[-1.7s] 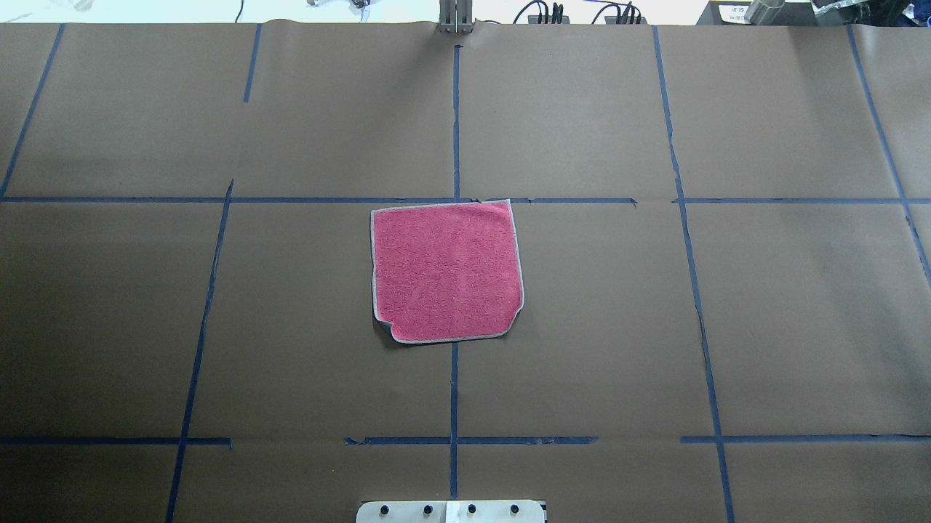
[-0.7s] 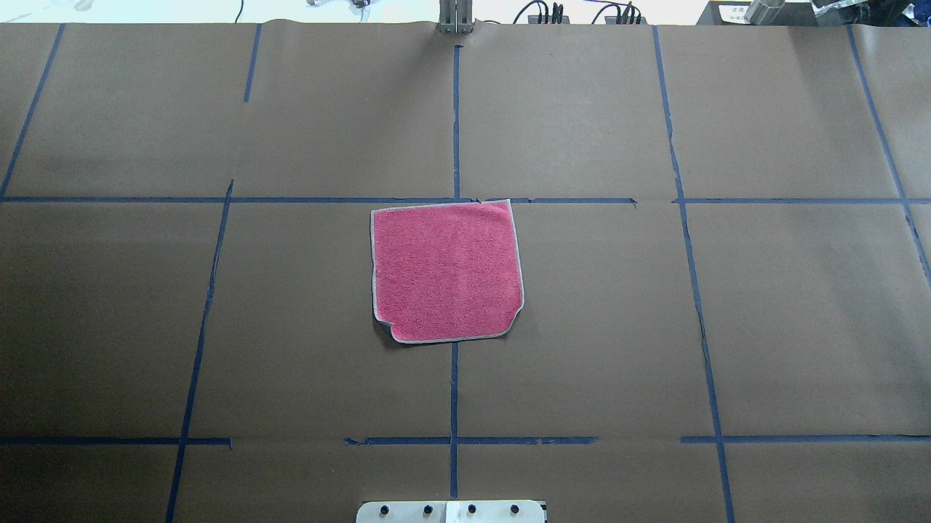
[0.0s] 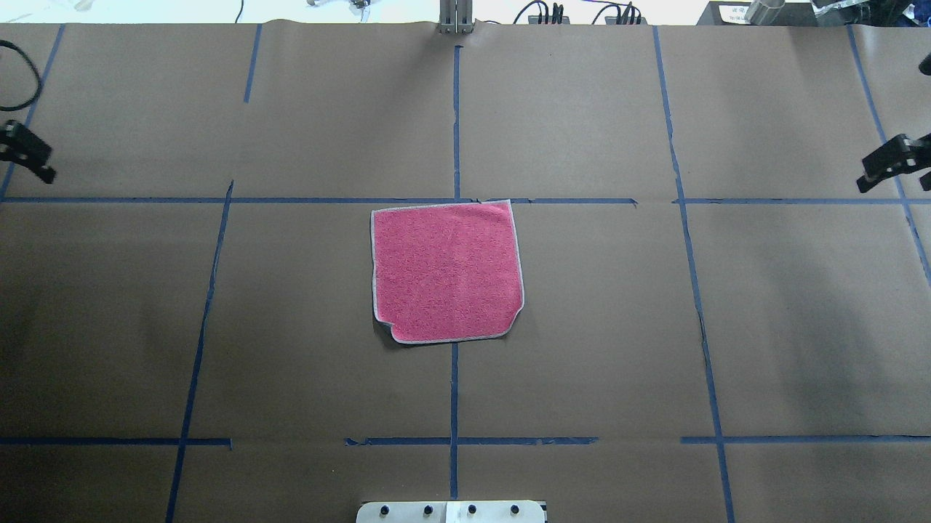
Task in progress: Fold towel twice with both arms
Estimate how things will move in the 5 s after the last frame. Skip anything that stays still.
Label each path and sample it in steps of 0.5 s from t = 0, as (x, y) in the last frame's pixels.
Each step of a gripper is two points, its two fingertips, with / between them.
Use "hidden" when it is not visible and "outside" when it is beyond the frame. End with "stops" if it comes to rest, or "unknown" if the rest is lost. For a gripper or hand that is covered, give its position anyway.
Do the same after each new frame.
robot's left gripper: outside/(48, 182) (167, 215)/(226, 208) (269, 262)/(326, 244) (325, 298)/(377, 268) (361, 324)/(406, 287) (361, 334)/(404, 298) (360, 338)/(403, 304) (362, 337)/(402, 306) (371, 333)/(399, 311) (380, 327)/(390, 319) (385, 323)/(386, 323)
robot's right gripper: (879, 191)/outside (746, 188)/(806, 194) (630, 219)/(689, 231) (553, 249)/(610, 272) (514, 250)/(565, 280) (504, 276)/(554, 303) (504, 295)/(554, 320) stops

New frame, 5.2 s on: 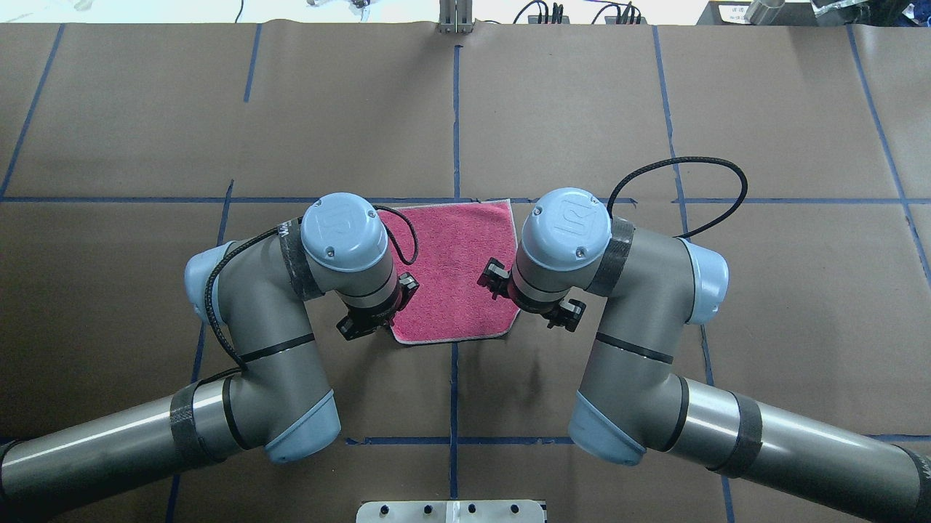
pink and gray towel: (447, 272) (447, 272) (447, 272) (447, 272) (447, 272) (447, 272) (446, 279) (446, 295) (447, 309) (448, 318) (448, 320)
robot's left gripper: (386, 324)/(386, 324) (386, 324)/(386, 324) (386, 324)/(386, 324) (386, 324)/(386, 324) (386, 324)/(386, 324) (387, 324)/(387, 324) (386, 333)/(386, 333) (385, 347)/(386, 346) (376, 363)/(376, 362) (376, 377)/(377, 377) (376, 376)/(377, 376)
robot's right gripper: (502, 298)/(552, 323) (500, 300)/(548, 326) (492, 305)/(540, 331) (498, 313)/(530, 330) (512, 321)/(514, 323) (519, 321)/(520, 321) (521, 321)/(521, 322) (515, 339)/(516, 340) (519, 361)/(520, 361) (524, 373)/(524, 373) (529, 364)/(529, 364)

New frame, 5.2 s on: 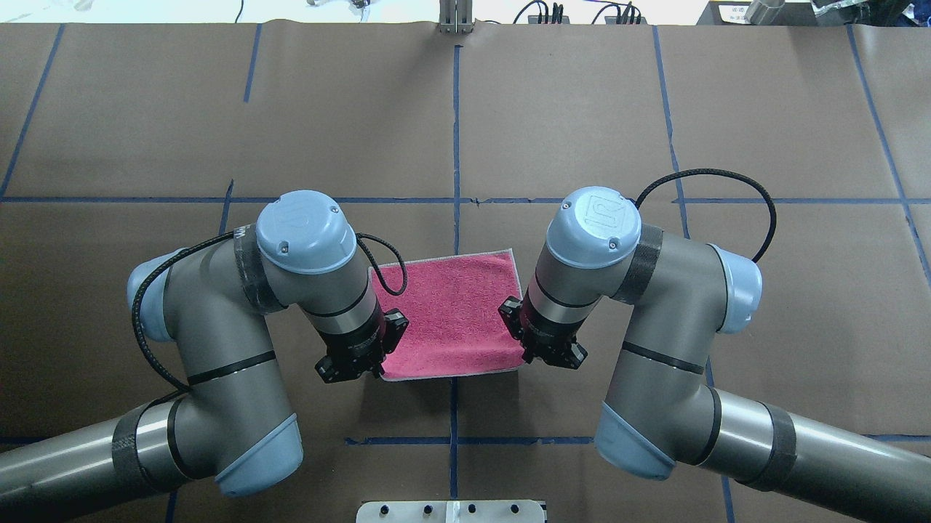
pink and gray towel: (448, 317) (448, 310) (448, 304) (448, 302) (448, 300) (448, 296) stops
robot's left gripper: (376, 372)/(376, 372) (376, 357)/(376, 357) (373, 341)/(374, 341) (374, 334)/(375, 334) (376, 326)/(377, 326) (373, 313)/(374, 312) (372, 305)/(372, 304) (371, 299)/(372, 299) (370, 292)/(371, 292) (370, 287)/(370, 286) (370, 277)/(371, 276)
robot's right gripper: (531, 359)/(531, 360) (526, 348)/(527, 349) (526, 339)/(527, 340) (527, 329)/(528, 330) (521, 316)/(522, 317) (529, 299)/(529, 299) (520, 289)/(521, 290) (517, 287)/(517, 287) (524, 286)/(525, 287) (524, 283)/(525, 283) (516, 268)/(525, 274)

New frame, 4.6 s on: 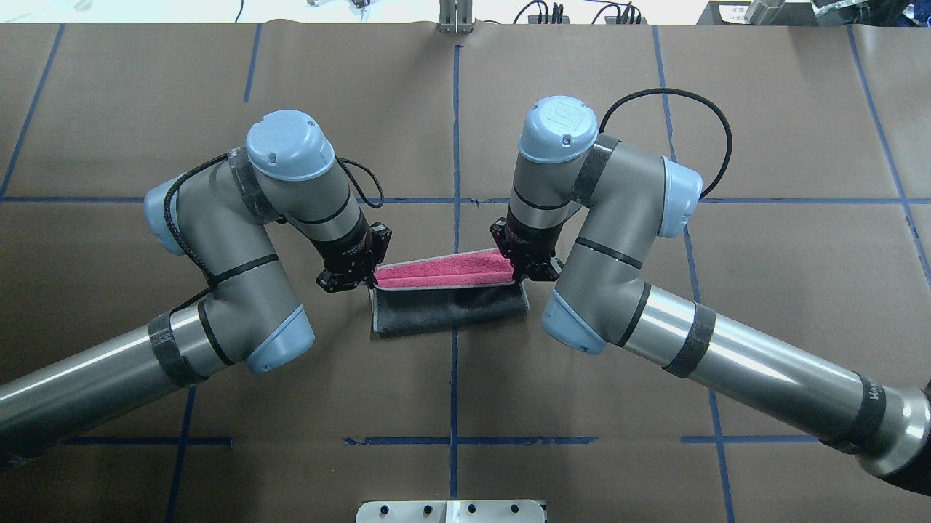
robot's left gripper: (370, 286)/(370, 285) (368, 275)/(373, 270) (342, 251)/(374, 222) (312, 230)/(360, 202) (327, 257)/(380, 237) (343, 306)/(396, 290) (344, 313)/(396, 296) (347, 314)/(398, 293) (343, 316)/(393, 294) (346, 316)/(395, 294) (353, 330)/(400, 309)
robot's right gripper: (523, 281)/(524, 282) (516, 264)/(527, 272) (520, 217)/(564, 244) (564, 178)/(612, 203) (630, 169)/(685, 185) (729, 164)/(787, 166) (856, 146)/(916, 141) outside outside outside outside

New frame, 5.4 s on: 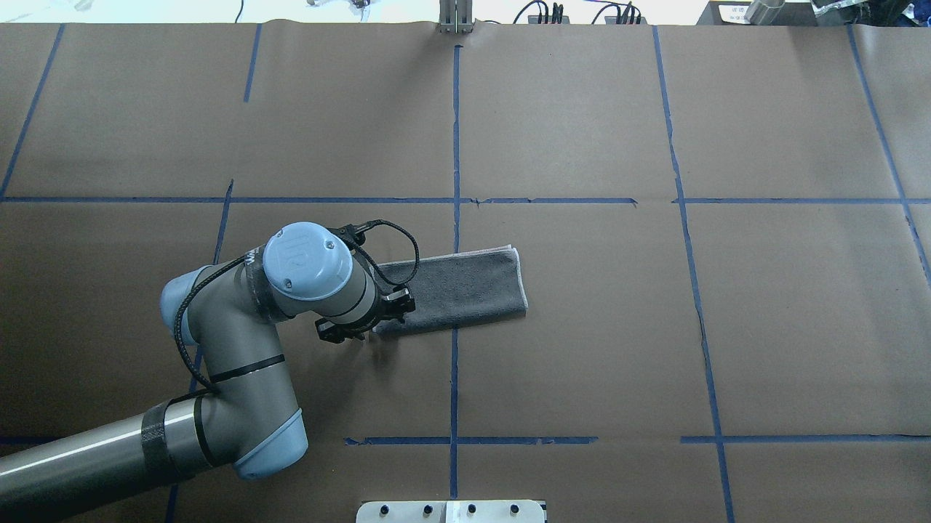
pink and gray towel: (447, 291) (447, 291) (447, 291) (449, 291) (455, 290) (466, 286) (474, 282) (481, 281) stops
robot's left gripper: (360, 335)/(400, 318) (370, 332)/(393, 322) (382, 328)/(384, 327) (386, 325)/(387, 325) (400, 305)/(401, 305) (437, 296)/(438, 296) (475, 294)/(476, 295) (504, 291)/(505, 291) (519, 294)/(519, 295) (511, 292)/(522, 302) (502, 266)/(546, 301)

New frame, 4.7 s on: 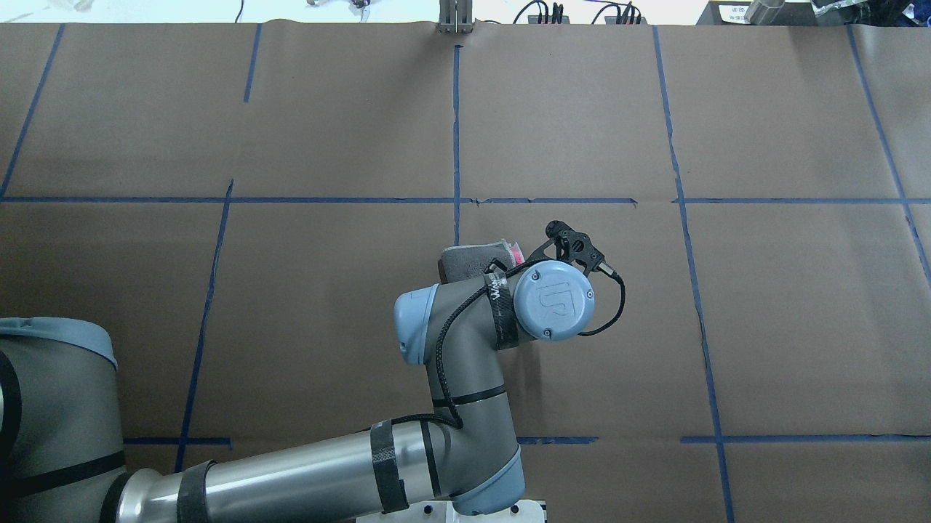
robot's left gripper: (508, 283)/(532, 303) (472, 261)/(520, 296) (349, 224)/(406, 253) (166, 171)/(225, 190) outside/(46, 164) outside outside outside outside outside outside

